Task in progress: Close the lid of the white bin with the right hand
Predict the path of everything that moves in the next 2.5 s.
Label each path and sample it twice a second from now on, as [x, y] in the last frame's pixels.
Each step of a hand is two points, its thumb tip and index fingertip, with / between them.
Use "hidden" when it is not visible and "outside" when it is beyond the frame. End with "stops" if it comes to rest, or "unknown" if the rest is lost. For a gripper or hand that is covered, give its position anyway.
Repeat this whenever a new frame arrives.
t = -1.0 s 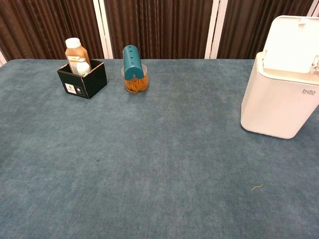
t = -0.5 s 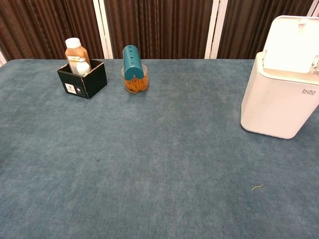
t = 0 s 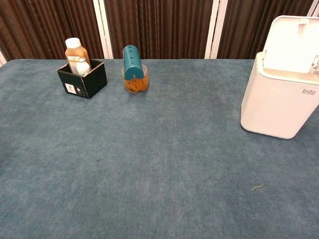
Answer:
white bin lid: [296, 44] [296, 44] [296, 51] [292, 64] [291, 68] [292, 68]
right robot hand: outside [315, 38]/[299, 6] [318, 44]/[305, 31] [317, 65]/[305, 64] [316, 80]/[302, 71] outside

